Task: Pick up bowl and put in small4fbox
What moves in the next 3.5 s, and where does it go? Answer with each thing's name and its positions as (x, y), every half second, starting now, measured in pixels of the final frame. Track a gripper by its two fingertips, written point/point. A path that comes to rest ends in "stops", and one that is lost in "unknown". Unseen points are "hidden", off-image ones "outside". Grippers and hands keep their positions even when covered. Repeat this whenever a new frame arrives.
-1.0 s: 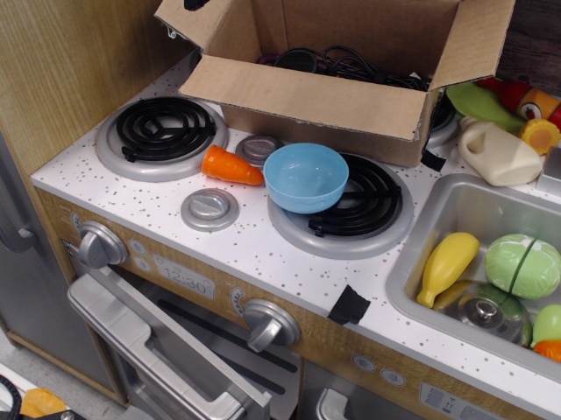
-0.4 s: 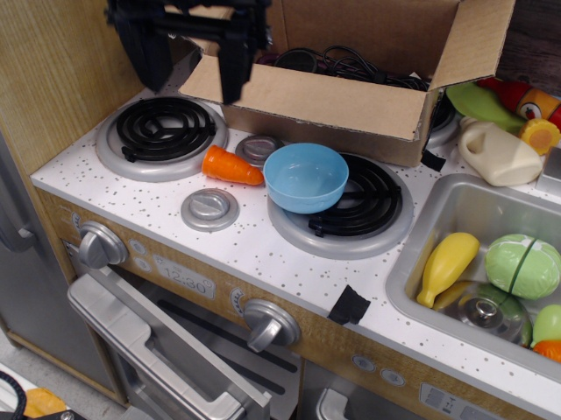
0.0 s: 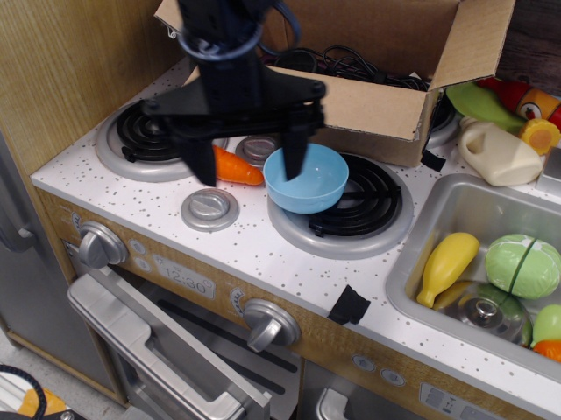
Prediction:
light blue bowl: (306, 178) (306, 178) (306, 178) (306, 178) (306, 178) (298, 136) (290, 94) (283, 60)
black robot gripper: (211, 186)/(291, 179) (243, 199)/(312, 180) (238, 202)/(297, 180) (251, 211)/(304, 186) (268, 210)/(292, 196) (254, 162)/(279, 148) (240, 113)/(266, 99) (229, 74)/(255, 60)

